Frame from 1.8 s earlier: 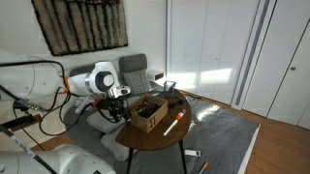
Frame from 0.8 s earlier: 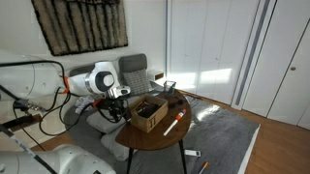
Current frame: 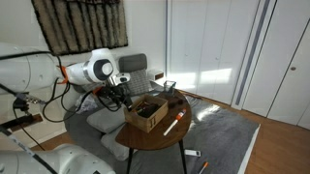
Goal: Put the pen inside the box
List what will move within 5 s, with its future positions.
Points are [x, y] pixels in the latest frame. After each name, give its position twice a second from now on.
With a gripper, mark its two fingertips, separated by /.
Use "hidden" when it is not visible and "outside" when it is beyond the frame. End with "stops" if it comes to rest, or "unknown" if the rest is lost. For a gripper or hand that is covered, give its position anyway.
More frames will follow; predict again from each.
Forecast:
gripper: [130, 111]/[121, 108] [139, 106]/[131, 102] [144, 107]/[135, 102] [158, 105]/[146, 100] [158, 105]/[146, 100] [164, 98]/[153, 92] [177, 86]/[167, 79] [181, 85]/[173, 78] [181, 85]/[172, 78] [179, 85]/[171, 79] [180, 87]/[172, 81]

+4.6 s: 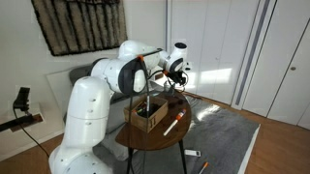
dark green pen: [170, 89] [170, 89] [170, 89] [170, 89] [170, 89] [170, 89] [170, 89] [170, 89] [169, 85] [169, 81] [170, 79]
gripper: [180, 85]/[172, 79] [178, 89]/[170, 83] [178, 86]/[169, 83] [179, 86]/[170, 82] [177, 87]/[171, 84] [175, 85]/[174, 85] [175, 85]/[172, 84] [174, 84]/[173, 83] [172, 79]/[172, 79] [169, 66]/[169, 66] [174, 72]/[173, 71]

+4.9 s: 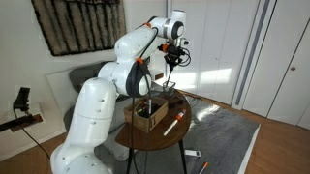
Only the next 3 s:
dark green pen: [169, 78] [173, 88] [176, 92] [178, 96] [179, 104] [177, 109] [174, 110]
gripper: [172, 71]/[171, 70] [177, 82]/[176, 81] [181, 85]/[180, 85] [183, 88]/[182, 88] [185, 98]/[184, 98] [181, 106]/[180, 105] [178, 107]/[177, 106]

